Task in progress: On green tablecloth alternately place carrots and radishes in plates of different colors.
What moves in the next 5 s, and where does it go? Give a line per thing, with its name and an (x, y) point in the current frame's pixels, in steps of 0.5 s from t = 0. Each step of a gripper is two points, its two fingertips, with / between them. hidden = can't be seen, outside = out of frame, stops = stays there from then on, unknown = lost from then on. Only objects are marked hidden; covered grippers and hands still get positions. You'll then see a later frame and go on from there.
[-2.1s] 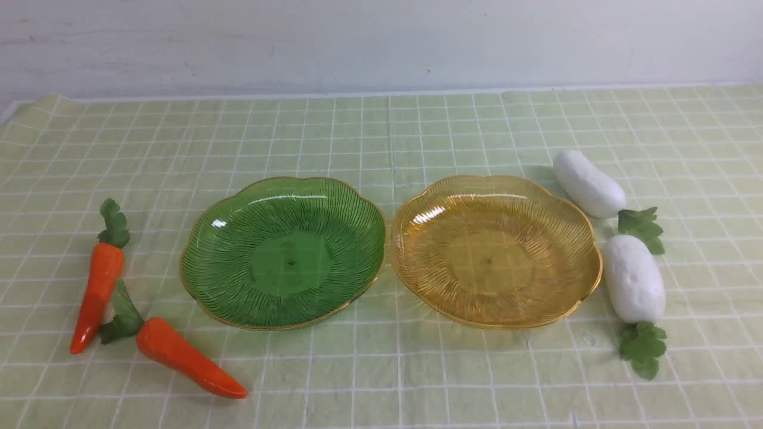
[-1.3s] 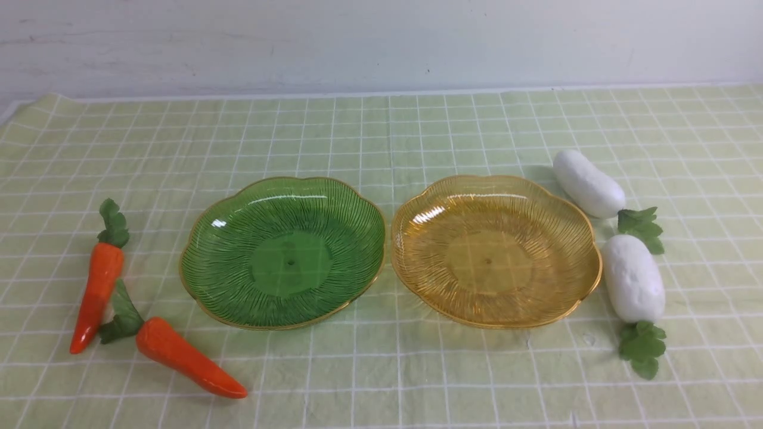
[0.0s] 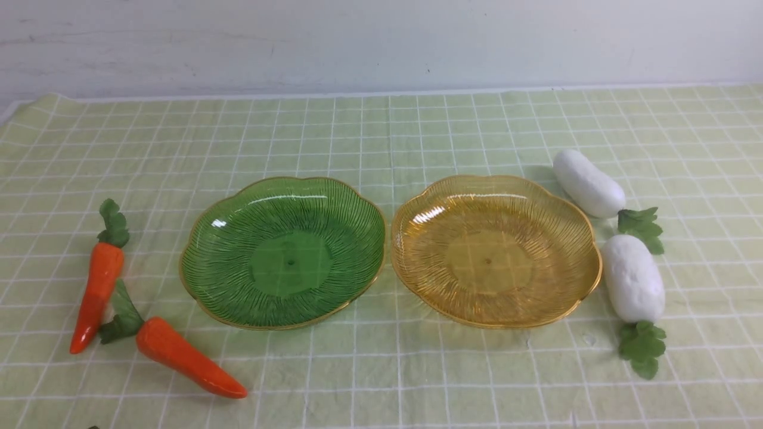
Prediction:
white radish with leaves: (637, 297) (637, 297) (637, 297) (649, 294) (660, 290) (672, 287) (592, 249) (544, 240) (516, 252) stops
robot's left gripper: outside (108, 412)/(108, 412) (171, 402)/(171, 402) outside outside outside outside outside outside outside outside
robot's right gripper: outside outside outside (663, 268)/(702, 270) (618, 306)/(677, 298) (652, 313)/(693, 301) (589, 245)/(629, 241) (526, 261)/(566, 252) (556, 173)/(611, 157) (568, 158)/(615, 152) (577, 189)/(611, 182)

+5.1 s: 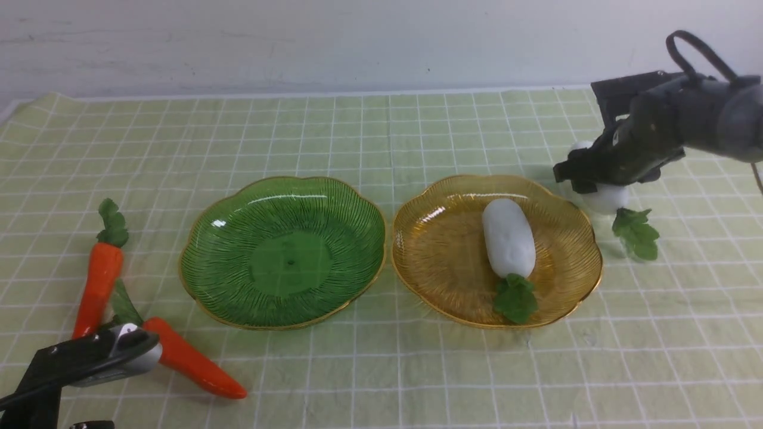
white radish with leaves: (609, 194) (616, 217) (589, 257) (575, 268) (565, 273) stops
orange carrot with leaves: (170, 346) (170, 346) (170, 346) (170, 346) (170, 346) (170, 346) (170, 346) (176, 347) (151, 366) (203, 244) (299, 278)
robot's left gripper: outside outside outside outside (189, 411)/(191, 410) (122, 360)/(147, 351) (140, 376)/(178, 354) (158, 365)/(191, 341) (145, 392)/(173, 380) (200, 234)/(227, 229) (270, 227)/(320, 221)
robot's right gripper: (582, 181)/(617, 174) (606, 193)/(649, 189) (554, 242)/(592, 237) (541, 262)/(595, 251) (601, 176)/(634, 170) outside outside outside outside outside outside

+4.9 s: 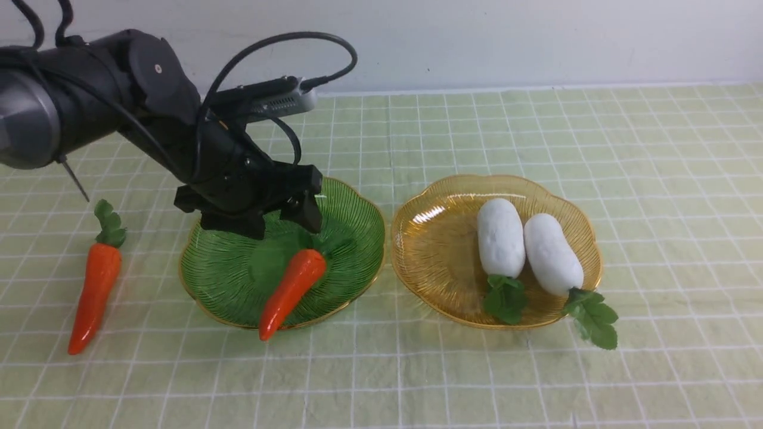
orange carrot with leaves: (300, 279) (296, 274) (296, 274) (296, 274) (296, 274) (298, 271) (301, 265) stops
orange carrot with leaves: (101, 275) (101, 275) (102, 275) (119, 268) (189, 231) (253, 228) (272, 248) stops
robot's left gripper: (270, 232)/(315, 227) (130, 162)/(183, 165) (63, 272)/(116, 274) (82, 296)/(104, 298) (132, 203)/(155, 204) (225, 235)/(260, 241) (224, 239)/(265, 246) (223, 240)/(265, 247) (223, 240)/(265, 247) (221, 244)/(261, 251) (201, 188)/(201, 188)

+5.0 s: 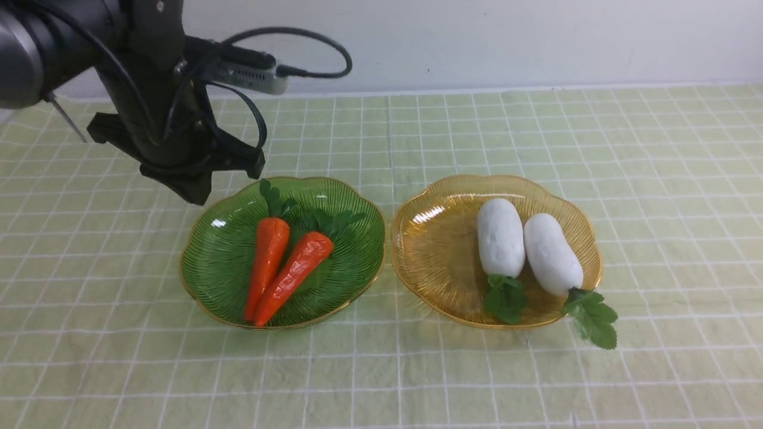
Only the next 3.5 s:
robot's left gripper: (200, 194)/(201, 194) (178, 124)/(178, 124) (35, 269)/(35, 269) (28, 294)/(28, 294) (72, 355)/(72, 355) (45, 390)/(45, 390) outside outside

